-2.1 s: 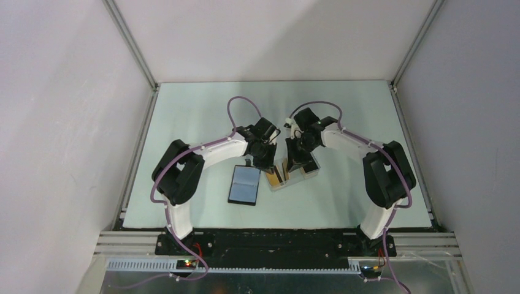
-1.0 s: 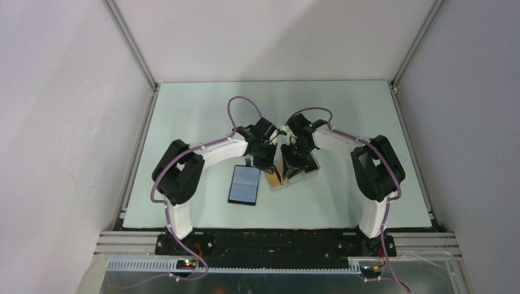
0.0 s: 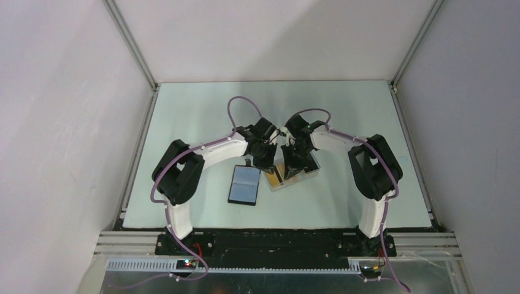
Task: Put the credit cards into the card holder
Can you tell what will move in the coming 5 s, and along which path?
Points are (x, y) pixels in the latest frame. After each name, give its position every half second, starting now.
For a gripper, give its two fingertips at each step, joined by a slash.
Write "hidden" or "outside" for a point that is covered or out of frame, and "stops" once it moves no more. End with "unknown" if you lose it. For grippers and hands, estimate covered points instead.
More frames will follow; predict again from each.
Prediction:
clear plastic card tray: (292, 171) (292, 171) (292, 171) (292, 171) (292, 171) (292, 171) (288, 170) (288, 169) (286, 167) (284, 164) (284, 163)
robot's left gripper: (272, 172)/(272, 172) (272, 172)/(272, 172) (272, 172)/(272, 172) (272, 172)/(272, 172) (272, 172)/(272, 172) (273, 173)/(273, 173) (263, 166)/(273, 167) (253, 168)/(265, 166) (256, 167)/(264, 165) (258, 167)/(258, 167) (259, 167)/(259, 167)
robot's right gripper: (286, 178)/(286, 178) (288, 172)/(291, 171) (296, 169)/(308, 166) (302, 167)/(314, 162) (302, 165)/(304, 164) (296, 167)/(296, 167) (276, 169)/(287, 167) (274, 174)/(286, 174) (268, 171)/(278, 172) (272, 169)/(273, 169) (281, 168)/(281, 168)

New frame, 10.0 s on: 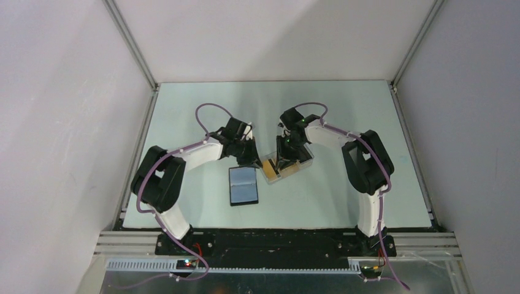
gold credit card with black stripe: (271, 169) (271, 169) (271, 169) (271, 169) (271, 168) (271, 168) (271, 168) (271, 167) (270, 167) (270, 162) (273, 155)
robot's left gripper: (262, 167)/(262, 167) (262, 167)/(262, 167) (262, 167)/(262, 167) (262, 167)/(262, 167) (262, 167)/(262, 167) (262, 167)/(263, 167) (262, 167)/(263, 167) (263, 167)/(263, 167) (262, 167)/(264, 166) (252, 142)/(265, 140) (229, 177)/(238, 172)
robot's right gripper: (276, 168)/(280, 169) (276, 170)/(278, 170) (275, 169)/(278, 169) (271, 168)/(278, 168) (270, 171)/(279, 171) (270, 171)/(279, 171) (269, 167)/(275, 167) (268, 169)/(273, 169) (271, 168)/(271, 168) (273, 164)/(273, 164) (279, 151)/(279, 151)

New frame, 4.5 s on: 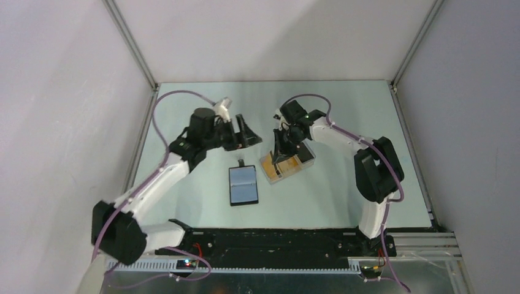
black card holder with blue sleeves: (243, 186) (243, 186) (244, 184) (247, 177) (247, 176) (250, 175) (255, 168) (257, 161) stops
clear plastic card tray: (288, 162) (288, 162) (289, 162) (294, 162) (296, 161) (302, 159) stops
gold credit card with black stripe: (270, 162) (273, 154) (266, 158) (257, 171) (266, 167) (275, 160) (275, 153) (265, 147) (260, 149) (255, 151) (254, 155)
robot's left gripper: (247, 142)/(261, 139) (229, 178)/(237, 173) (229, 179)/(236, 175) (239, 164)/(244, 162) (225, 167)/(234, 162) (232, 194)/(239, 190) (236, 175)/(242, 171) (232, 164)/(239, 162) (231, 168)/(238, 166) (235, 168)/(241, 166) (238, 168)/(242, 165)
robot's right gripper: (274, 163)/(274, 163) (279, 150)/(279, 150) (269, 160)/(269, 160) (260, 174)/(260, 174) (270, 167)/(270, 167) (277, 161)/(277, 161) (280, 153)/(280, 153) (265, 149)/(265, 149) (258, 147)/(258, 147) (259, 153)/(259, 153) (256, 155)/(256, 155)

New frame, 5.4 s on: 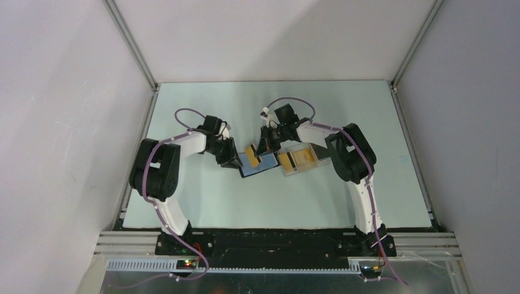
black card holder with blue sleeves: (259, 162) (254, 165) (254, 165) (254, 165) (254, 165) (254, 165) (254, 164) (256, 162) (256, 162) (254, 166) (251, 170)
gold credit card with black stripe: (253, 156) (249, 160) (253, 160) (257, 160) (257, 159) (253, 164) (257, 167) (262, 164) (256, 161) (254, 165) (251, 170)
robot's left gripper: (238, 167)/(242, 165) (230, 169)/(236, 166) (221, 170)/(229, 167) (226, 167)/(234, 164) (228, 165)/(236, 163) (222, 167)/(230, 164) (224, 167)/(232, 165) (229, 165)/(237, 163) (234, 162)/(241, 160) stops
robot's right gripper: (255, 156)/(255, 156) (252, 159)/(252, 159) (253, 161)/(253, 161) (259, 155)/(259, 155) (263, 159)/(263, 159) (251, 159)/(251, 159) (257, 167)/(257, 167) (265, 164)/(265, 164) (260, 160)/(260, 160) (266, 161)/(266, 161) (259, 164)/(259, 164)

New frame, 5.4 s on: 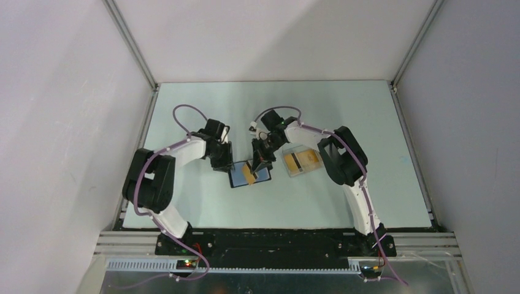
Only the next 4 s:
robot's right gripper: (252, 172)/(252, 172) (250, 175)/(250, 175) (249, 172)/(249, 172) (249, 171)/(249, 171) (249, 171)/(249, 171) (248, 171)/(248, 171) (246, 171)/(246, 171) (241, 171)/(253, 174) (238, 170)/(252, 173)

